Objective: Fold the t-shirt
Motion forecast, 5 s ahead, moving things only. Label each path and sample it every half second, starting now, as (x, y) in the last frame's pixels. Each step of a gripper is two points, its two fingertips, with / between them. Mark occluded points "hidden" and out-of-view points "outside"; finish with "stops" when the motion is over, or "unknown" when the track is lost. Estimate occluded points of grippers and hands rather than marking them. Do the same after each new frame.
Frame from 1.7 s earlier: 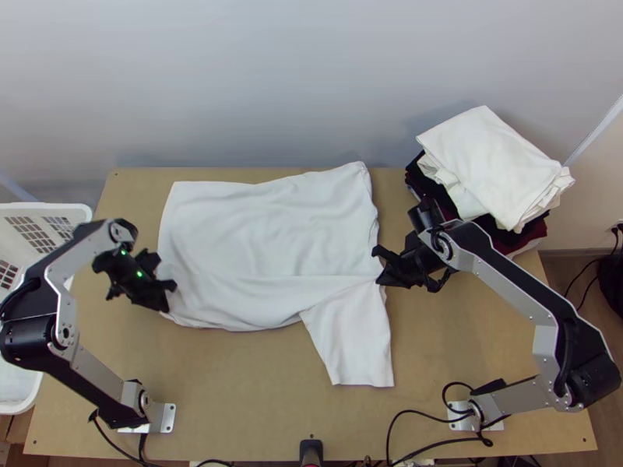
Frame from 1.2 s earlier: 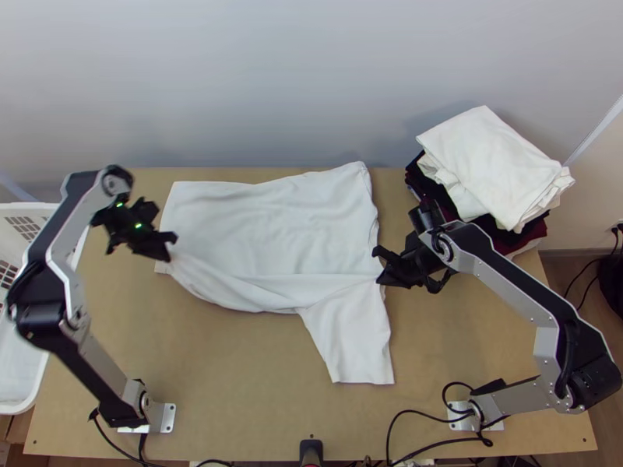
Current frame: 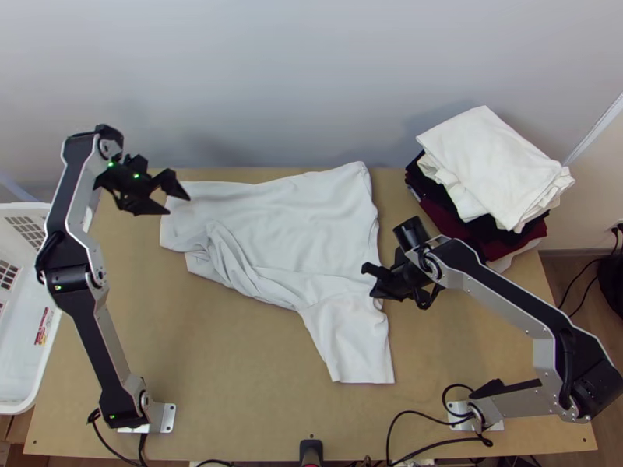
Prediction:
robot's left gripper: (183, 205)/(183, 205) (186, 237)/(186, 237) (213, 240)/(213, 240) (226, 232)/(226, 232) (240, 234)/(240, 234) (246, 229)/(246, 229) (203, 207)/(203, 207) (207, 232)/(207, 232) (215, 228)/(215, 228) (221, 231)/(221, 231) (224, 235)/(224, 235)

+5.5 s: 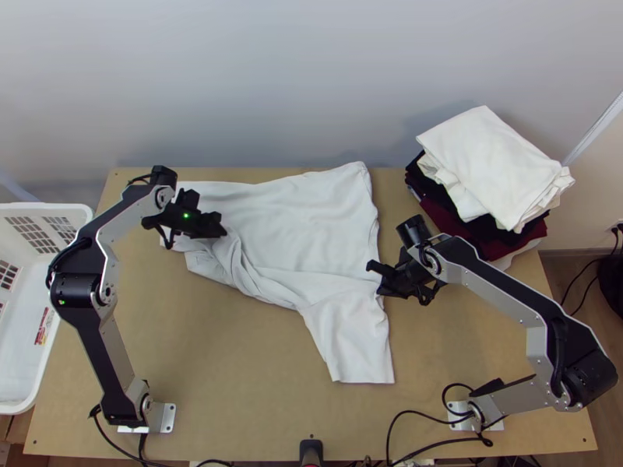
white t-shirt: (291, 253) (292, 251) (283, 229) (273, 208) (271, 171) (270, 132) (279, 170) (295, 261) (300, 293) (298, 287) (297, 283)
robot's left gripper: (226, 234)/(226, 234) (218, 230)/(218, 230) (182, 196)/(182, 196) (105, 172)/(105, 172) (72, 157)/(72, 157) (69, 85)/(69, 85) outside outside outside (77, 205)/(77, 205) (153, 196)/(153, 196)
robot's right gripper: (377, 290)/(377, 290) (380, 274)/(380, 274) (413, 203)/(413, 203) (414, 178)/(414, 178) (421, 150)/(421, 150) (412, 66)/(462, 58) outside outside outside (422, 166)/(468, 154) (407, 167)/(407, 167)

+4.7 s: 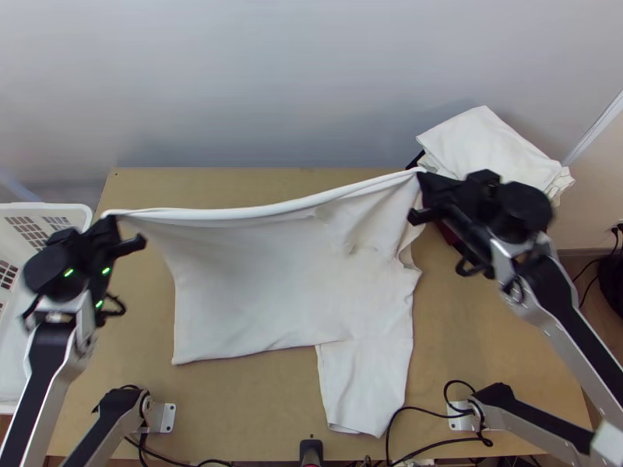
robot's left gripper: (115, 209)/(115, 209) (167, 183)/(167, 183) (179, 169)/(179, 169) (185, 179)/(185, 179) (181, 186)/(181, 186) (180, 208)/(180, 208) (183, 227)/(183, 227) (167, 224)/(167, 224) (145, 219)/(145, 219) (140, 220)/(140, 220) (138, 228)/(138, 228)
robot's right gripper: (414, 167)/(423, 165) (387, 172)/(414, 171) (375, 168)/(406, 170) (373, 169)/(403, 174) (380, 177)/(404, 180) (377, 198)/(408, 202) (393, 222)/(393, 222) (417, 238)/(417, 238) (426, 307)/(426, 307) (412, 339)/(412, 339) (410, 345)/(410, 345)

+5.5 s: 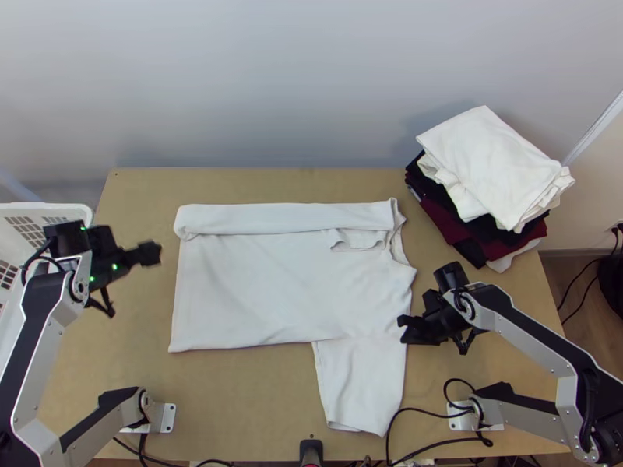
white t-shirt: (298, 289) (298, 289) (298, 289) (298, 288) (299, 286) (301, 284) (303, 274) (302, 260) (297, 245) (293, 236) (292, 236)
robot's left gripper: (148, 247)/(148, 247) (158, 330)/(158, 330) (172, 352)/(172, 352) (178, 353)/(178, 353) (176, 350)/(176, 350) (181, 325)/(181, 325) (166, 284)/(191, 298) (159, 257)/(185, 269) (159, 223)/(185, 231) (161, 205)/(186, 209) (168, 213)/(192, 215)
robot's right gripper: (402, 339)/(402, 339) (402, 339)/(402, 339) (402, 339)/(402, 339) (402, 340)/(402, 340) (411, 335)/(411, 335) (401, 323)/(401, 323) (397, 295)/(397, 295) (400, 257)/(400, 257) (390, 210)/(390, 210) (381, 188)/(381, 188) (375, 190)/(375, 190)

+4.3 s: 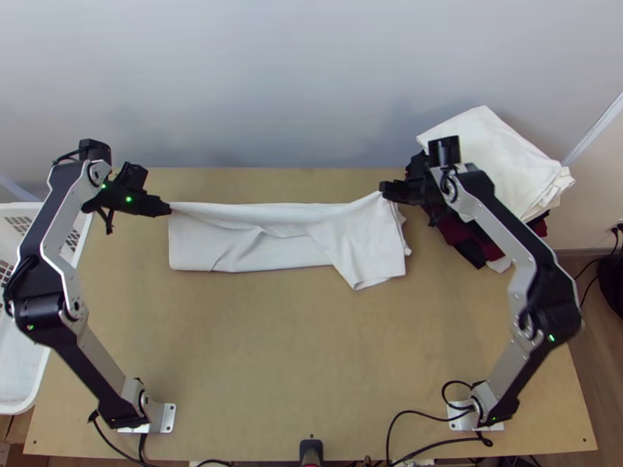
white t-shirt: (293, 236) (292, 236) (292, 236) (292, 236) (292, 235) (292, 235) (292, 235) (260, 239) (220, 244) (240, 241) (261, 238)
robot's left gripper: (159, 207)/(185, 213) (169, 212)/(186, 214) (181, 214)/(181, 214) (158, 203)/(158, 203) (167, 231)/(167, 231) (189, 230)/(189, 230) (210, 228)/(210, 228) (171, 241)/(171, 241) (120, 220)/(120, 220) (184, 198)/(184, 198) (259, 211)/(259, 211)
robot's right gripper: (384, 191)/(384, 191) (377, 190)/(377, 190) (373, 195)/(373, 195) (375, 152)/(375, 152) (376, 160)/(376, 160) (378, 161)/(378, 161) (378, 159)/(378, 159) (390, 158)/(390, 158) (401, 162)/(401, 162) (409, 161)/(409, 161) (408, 163)/(408, 163)

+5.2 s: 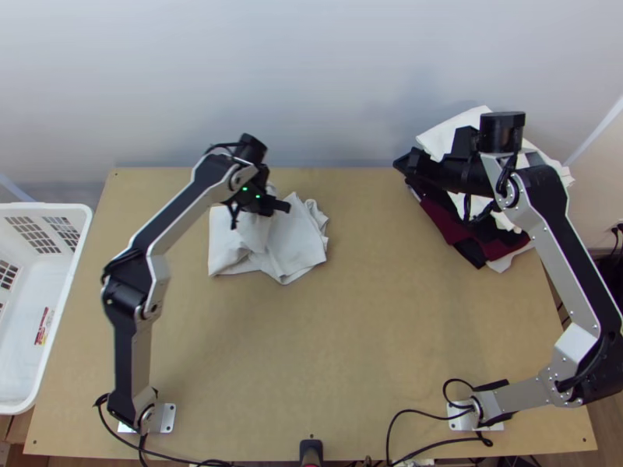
white t-shirt: (269, 236) (275, 237) (277, 237) (276, 235) (277, 235) (277, 235) (277, 235) (277, 236) (287, 225) (338, 170) (390, 114)
robot's left gripper: (273, 212)/(273, 212) (306, 214)/(306, 214) (293, 178)/(293, 178) (219, 146)/(219, 146) (190, 149)/(190, 149) (185, 150)/(185, 150) (177, 149)/(177, 149) (170, 147)/(170, 147) (154, 145)/(154, 145) (140, 144)/(140, 144) (129, 143)/(129, 143)
robot's right gripper: (407, 165)/(407, 165) (389, 186)/(389, 186) (367, 209)/(367, 209) (320, 210)/(320, 210) (341, 211)/(341, 211) (327, 218)/(327, 218) (325, 218)/(325, 218) (323, 221)/(323, 221) (283, 229)/(283, 229) (283, 224)/(283, 224) (371, 96)/(371, 96)

